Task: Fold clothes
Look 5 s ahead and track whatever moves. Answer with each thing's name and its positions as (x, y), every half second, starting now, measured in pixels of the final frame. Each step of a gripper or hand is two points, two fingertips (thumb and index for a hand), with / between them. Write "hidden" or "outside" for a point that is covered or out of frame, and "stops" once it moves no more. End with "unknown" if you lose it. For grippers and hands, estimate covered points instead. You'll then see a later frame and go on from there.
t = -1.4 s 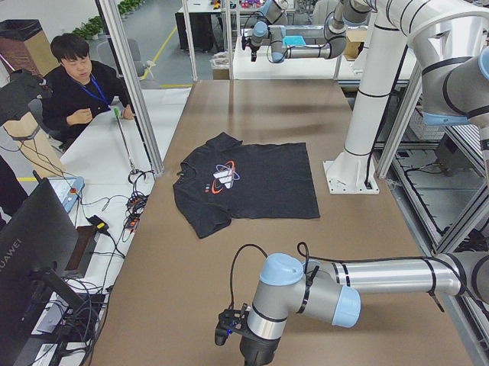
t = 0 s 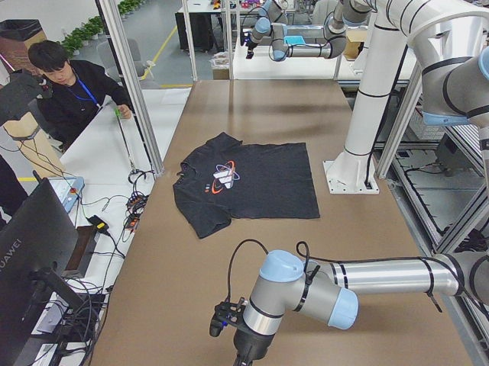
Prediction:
left gripper: outside outside outside (194, 348)/(201, 349) (173, 304)/(179, 308) (174, 273)/(180, 277) (184, 247)/(189, 250) (189, 237)/(194, 238) (191, 237)/(196, 238) stops
right gripper: (247, 59)/(251, 59) (246, 59)/(250, 59) (245, 60)/(249, 60) (241, 69)/(244, 69) (230, 90)/(234, 90) (226, 102)/(229, 102) (223, 110)/(227, 110) (223, 114)/(226, 114) stops
human hand on the left: outside outside outside (24, 66)/(17, 68) (13, 70)/(7, 69) (15, 70)/(13, 68) (22, 68)/(24, 67) (25, 68)/(30, 67) stops

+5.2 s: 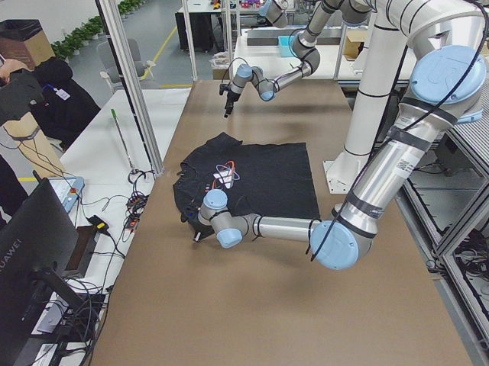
left gripper: (194, 240)/(198, 242) (194, 240)/(198, 242) (194, 240)/(198, 242) (195, 240)/(198, 241) (197, 240)/(199, 241) (198, 238)/(200, 239) (202, 226)/(203, 227) (208, 202)/(210, 203) (216, 186)/(218, 187) (226, 183)/(227, 184) (230, 182)/(232, 182)

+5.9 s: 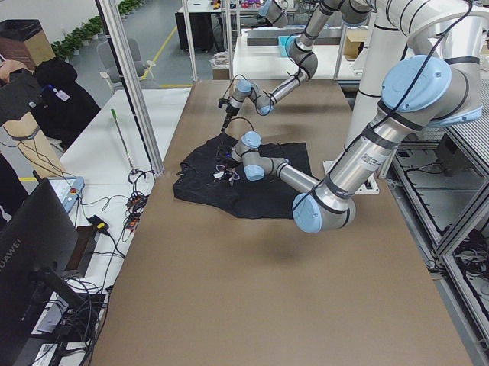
left gripper: (231, 182)/(232, 183) (230, 183)/(232, 184) (230, 183)/(232, 184) (227, 183)/(231, 185) (216, 184)/(220, 186) (211, 186)/(216, 188) (211, 185)/(216, 187) (213, 182)/(218, 184) (235, 188)/(240, 190) (259, 195)/(265, 198) (283, 205)/(289, 208)
right gripper: (221, 131)/(224, 132) (220, 131)/(223, 132) (219, 132)/(221, 132) (218, 132)/(220, 133) (215, 135)/(216, 136) (216, 143)/(218, 144) (222, 147)/(224, 148) (229, 146)/(232, 147) (247, 145)/(251, 146) (265, 143)/(269, 144) (278, 140)/(282, 141)

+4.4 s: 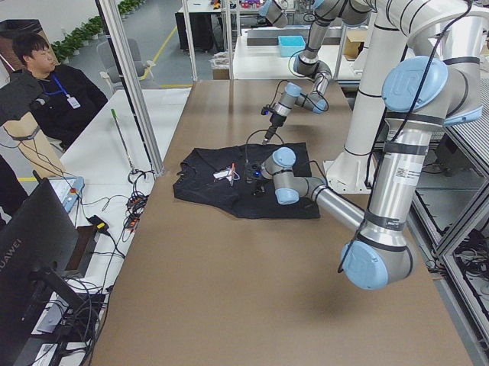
left gripper: (254, 193)/(260, 195) (277, 203)/(283, 206) (301, 213)/(307, 216) (321, 222)/(326, 225) (322, 220)/(327, 223) (322, 219)/(327, 222) (322, 220)/(326, 223) (320, 218)/(324, 221) (319, 216)/(322, 218) stops
right gripper: (262, 144)/(266, 145) (275, 141)/(279, 142) (288, 138)/(292, 139) (299, 136)/(303, 136) (299, 136)/(303, 136) (299, 136)/(303, 137) (299, 136)/(303, 137) (298, 137)/(303, 138) stops

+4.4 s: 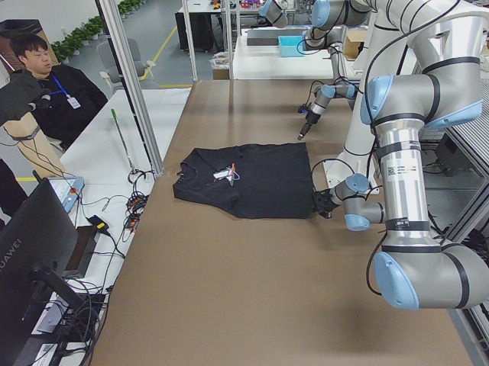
black printed T-shirt: (248, 181) (248, 181) (248, 181) (248, 181) (247, 179) (240, 177) (238, 175) (244, 175) (263, 181) (270, 184) (265, 184)
left gripper: (318, 215)/(320, 217) (318, 215)/(320, 216) (318, 214)/(320, 216) (318, 213)/(320, 214) (316, 202)/(318, 204) (294, 181)/(296, 182) (296, 175)/(298, 176) (301, 171)/(303, 171) (312, 170)/(315, 170) (306, 172)/(308, 173) (278, 177)/(280, 178)
right gripper: (297, 139)/(301, 140) (299, 140)/(302, 141) (301, 141)/(304, 142) (302, 142)/(305, 142) (301, 136)/(303, 137) (280, 122)/(281, 123) (286, 121)/(287, 121) (294, 120)/(296, 120) (307, 120)/(309, 120) (304, 119)/(305, 119) (282, 116)/(283, 117)
human hand on the left: outside outside outside outside outside outside outside outside outside (47, 76)/(43, 79) (34, 69)/(29, 68)

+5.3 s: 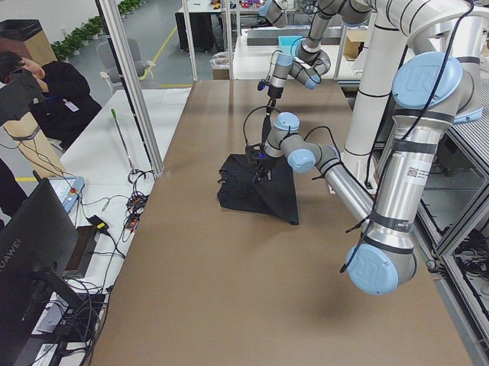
black printed T-shirt: (261, 185) (259, 186) (256, 187) (254, 187) (253, 187) (252, 187) (251, 188) (251, 188) (251, 188) (251, 188) (245, 186)
left gripper: (259, 181)/(261, 181) (247, 189)/(249, 190) (234, 198)/(238, 198) (228, 206)/(235, 206) (238, 216)/(245, 216) (248, 226)/(254, 226) (260, 231)/(266, 232) (273, 232)/(279, 233) (277, 231)/(282, 232) (280, 230)/(284, 231) (256, 227)/(260, 227)
right gripper: (267, 114)/(269, 115) (255, 123)/(257, 124) (244, 131)/(246, 132) (240, 138)/(244, 139) stops
human hand on the left: (25, 65)/(21, 60) (26, 65)/(21, 61) (26, 66)/(21, 61) (26, 66)/(22, 61) (29, 66)/(24, 63) (32, 66)/(26, 64) (34, 67)/(28, 65) (34, 68)/(28, 65) (36, 73)/(30, 69) (37, 78)/(32, 73) outside

